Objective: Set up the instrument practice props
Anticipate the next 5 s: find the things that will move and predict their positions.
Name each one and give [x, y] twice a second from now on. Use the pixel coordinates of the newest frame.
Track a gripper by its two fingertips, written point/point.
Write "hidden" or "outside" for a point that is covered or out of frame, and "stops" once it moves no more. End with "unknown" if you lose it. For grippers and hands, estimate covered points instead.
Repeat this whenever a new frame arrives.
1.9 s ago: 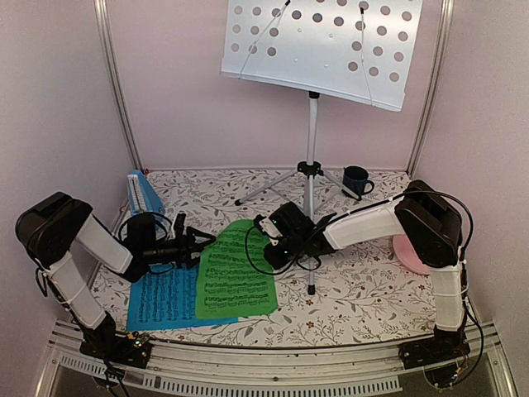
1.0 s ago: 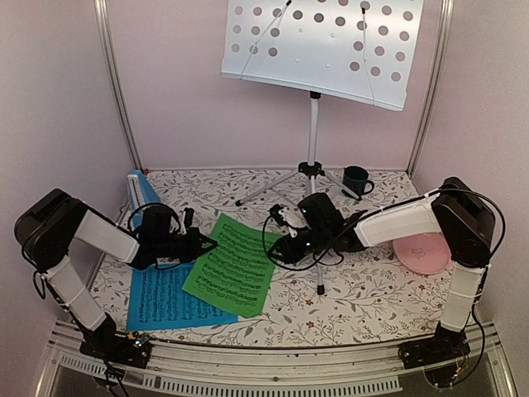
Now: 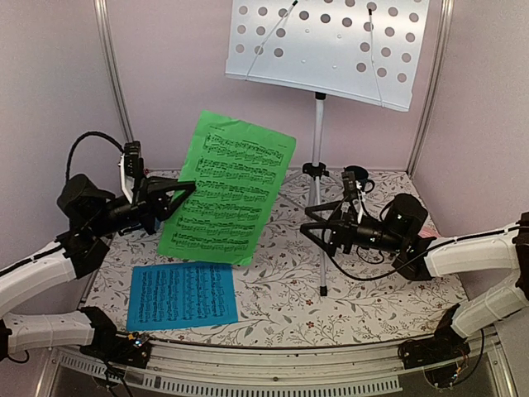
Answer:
green sheet music: [227, 189] [261, 167] [305, 104] [341, 47] [352, 27] [349, 22] [344, 20] [341, 21] [335, 23] [323, 23] [302, 20]
robot's left gripper: [195, 184]/[195, 184] [213, 175]/[213, 175] [220, 122]/[224, 131] [223, 51]/[240, 56] [247, 35]/[264, 41] [267, 28]/[278, 33] [275, 37]/[278, 39] [274, 31]/[275, 32] [272, 31]/[272, 31] [274, 32]/[275, 32] [276, 34]/[276, 34]
robot's right gripper: [302, 227]/[307, 211] [302, 200]/[300, 185] [346, 101]/[346, 101] [393, 18]/[393, 18] outside outside outside outside outside outside outside

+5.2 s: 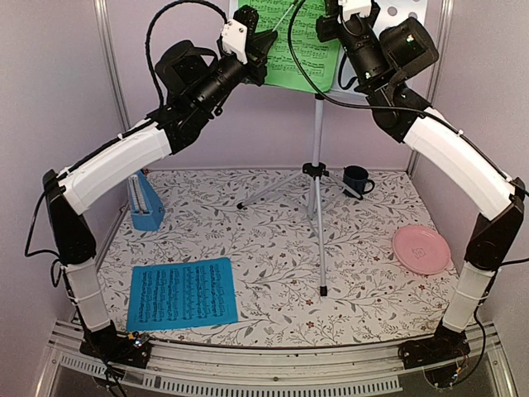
green sheet music: [292, 19] [283, 16] [277, 16] [281, 12] [282, 11] [282, 12] [283, 16] [282, 23] [282, 30] [283, 36] [283, 36]
robot's left gripper: [275, 34]/[275, 34] [275, 35]/[276, 35] [275, 34]/[275, 35] [267, 32]/[286, 45] [231, 18]/[254, 27] [207, 35]/[227, 39] [226, 40]/[245, 44] [231, 46]/[241, 48] [221, 50]/[235, 54] [223, 45]/[239, 54] [235, 50]/[249, 59]
robot's right gripper: outside outside outside outside outside outside outside outside outside [325, 8]/[356, 2] [336, 37]/[352, 36]

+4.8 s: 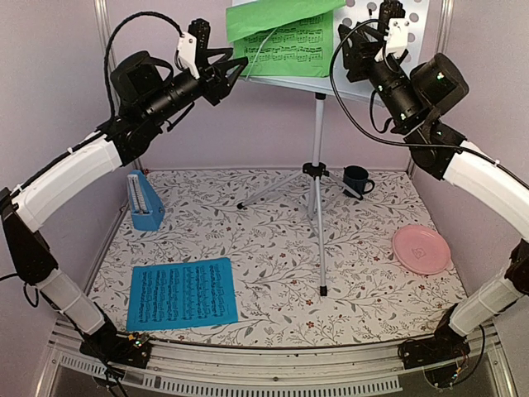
green sheet music: [283, 36] [283, 36] [283, 35] [283, 34] [283, 32] [282, 25] [281, 20] [283, 28] [283, 23] [283, 14] [282, 12]
robot's left gripper: [232, 52]/[246, 61] [240, 48]/[255, 57] [240, 44]/[256, 53] [244, 45]/[260, 55] [248, 40]/[263, 49] [247, 33]/[266, 44] outside/[256, 9] [249, 8]/[269, 17] [248, 3]/[267, 12] [252, 15]/[270, 26] [262, 17]/[278, 27]
robot's right gripper: [340, 28]/[356, 26] [335, 50]/[350, 52] [329, 67]/[339, 70] [322, 70]/[329, 72] [322, 74]/[322, 74] [321, 75]/[321, 75] [315, 45]/[345, 37] [309, 13]/outside outside outside outside

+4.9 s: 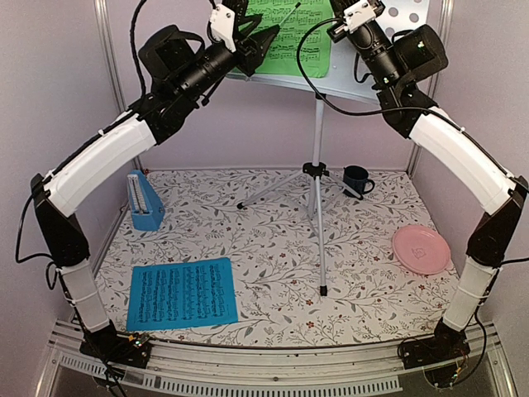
green sheet music: [283, 12] [281, 12] [280, 12] [280, 12] [283, 13] [281, 17] [279, 18] [280, 19] [280, 23] [280, 29] [280, 30]
robot's left gripper: [261, 19]/[277, 29] [268, 24]/[281, 32] [273, 27]/[277, 30] [271, 26]/[279, 31] [276, 29]/[276, 29] [274, 30]/[274, 30] [265, 26]/[282, 38] [230, 22]/[263, 41] [205, 134]/[231, 144] [196, 233]/[217, 237] [197, 267]/[218, 269]
robot's right gripper: outside outside outside outside outside outside outside [298, 7]/outside [314, 47]/[357, 21] [294, 118]/[325, 95] [294, 167]/[318, 145]

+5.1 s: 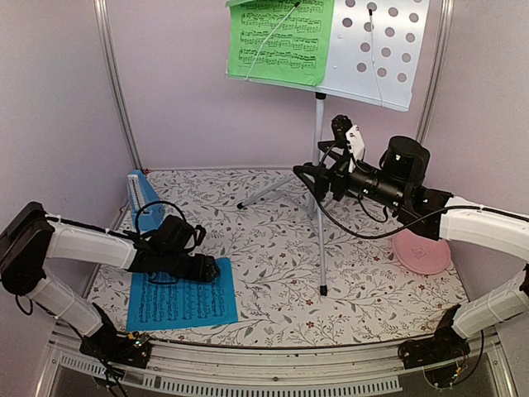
blue sheet music: [182, 294] [223, 270] [226, 271] [226, 271] [226, 271] [228, 271] [234, 268] [236, 268] [237, 268] [238, 275] [238, 275]
robot's left gripper: [199, 271]/[220, 273] [257, 256]/[270, 266] [236, 239]/[248, 257] [208, 271]/[223, 276] [186, 282]/[204, 276] [179, 277]/[197, 268] [196, 246]/[213, 241] [177, 267]/[194, 259] [185, 265]/[202, 254] [192, 251]/[209, 242] [184, 263]/[201, 252]
robot's right gripper: [295, 169]/[319, 146] [295, 180]/[317, 156] [287, 202]/[306, 180] [265, 217]/[277, 204] [259, 241]/[268, 234] [261, 267]/[269, 260] [262, 282]/[271, 273] [262, 242]/[271, 236] [273, 260]/[278, 257] [271, 287]/[277, 283] [259, 262]/[266, 258]

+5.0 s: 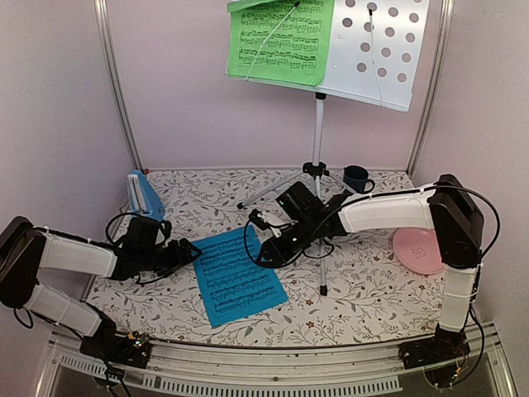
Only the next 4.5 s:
blue sheet music: [238, 275] [240, 275] [238, 267] [237, 264] [246, 271] [276, 297] stops
robot's left gripper: [184, 263]/[201, 252] [194, 258]/[209, 246] [211, 252]/[223, 238] [220, 248]/[228, 237] [217, 248]/[223, 242] [213, 251]/[220, 245] [225, 271]/[240, 263] [246, 268]/[261, 257] [259, 267]/[268, 258] [264, 269]/[270, 266]
robot's right gripper: [259, 262]/[266, 258] [265, 261]/[271, 257] [262, 261]/[267, 257] [262, 261]/[267, 257] [261, 264]/[270, 256] [272, 245]/[281, 241] [290, 280]/[296, 275] [285, 286]/[290, 283] [280, 284]/[285, 281] [279, 283]/[284, 280]

